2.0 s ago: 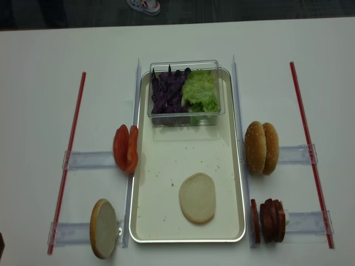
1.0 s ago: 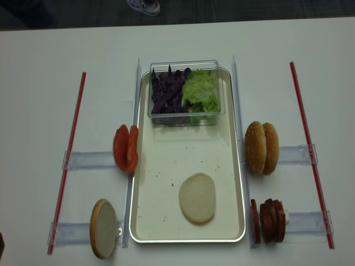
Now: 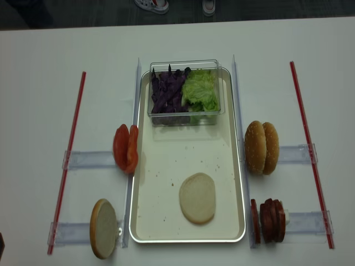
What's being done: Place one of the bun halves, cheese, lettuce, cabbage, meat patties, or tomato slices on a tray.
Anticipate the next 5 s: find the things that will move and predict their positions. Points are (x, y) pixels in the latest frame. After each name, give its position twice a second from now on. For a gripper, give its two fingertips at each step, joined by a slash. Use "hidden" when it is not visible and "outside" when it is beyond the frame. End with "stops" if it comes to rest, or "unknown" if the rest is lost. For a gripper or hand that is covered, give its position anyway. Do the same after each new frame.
black robot gripper: outside outside outside outside (317, 128)/(344, 131) (299, 81)/(325, 82) (287, 65)/(312, 66) (279, 66)/(303, 67) (272, 67)/(295, 68) (249, 63)/(271, 61) (220, 66)/(241, 61)

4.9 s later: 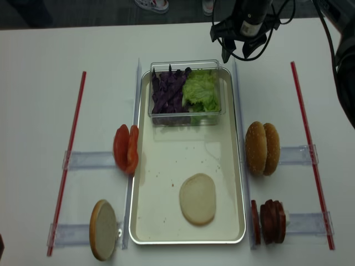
black robot gripper: (225, 63)/(246, 59) (205, 73)/(225, 66) (195, 88)/(215, 79) (188, 97)/(207, 87) (188, 99)/(206, 88) (189, 101)/(206, 89) (188, 103)/(204, 92) (188, 104)/(203, 93) (189, 105)/(205, 94) (190, 105)/(204, 95) (191, 104)/(200, 98)

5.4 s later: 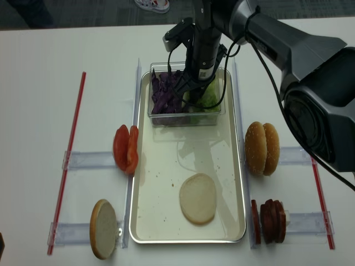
green lettuce leaf: (200, 91) (200, 91) (200, 88) (199, 82) (198, 75) (199, 71) (203, 81) (208, 98) (216, 123) (222, 144) (218, 148)
black robot gripper: (192, 103)/(196, 100) (192, 103)/(195, 100) (192, 95)/(195, 93) (194, 87)/(197, 85) (195, 77)/(198, 76) (199, 71)/(203, 69) (205, 81)/(208, 80) (210, 101)/(213, 98) (218, 126)/(221, 124) (223, 147)/(227, 145) (219, 151)/(222, 149)

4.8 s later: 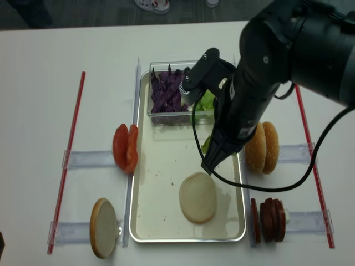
green lettuce leaf: (220, 144) (214, 154) (209, 160) (204, 171) (202, 178) (202, 186) (201, 192) (199, 195) (198, 196) stops
black robot gripper: (221, 147)/(225, 145) (216, 157)/(219, 154) (210, 163)/(214, 161) (205, 174)/(208, 171) (204, 182)/(207, 180) (203, 190)/(206, 188) (203, 199)/(206, 196) (200, 204)/(203, 202) (198, 208)/(201, 206) (195, 214)/(203, 208) (186, 208)/(198, 200)

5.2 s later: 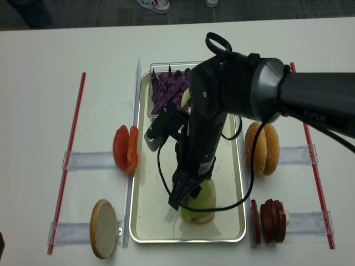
black robot gripper: (182, 205)/(195, 196) (182, 149)/(195, 141) (221, 121)/(236, 115) (259, 94)/(277, 90) (290, 73)/(311, 70) (301, 74)/(322, 72) (319, 85)/(339, 83) (334, 116)/(352, 115) (346, 139)/(354, 139) outside outside

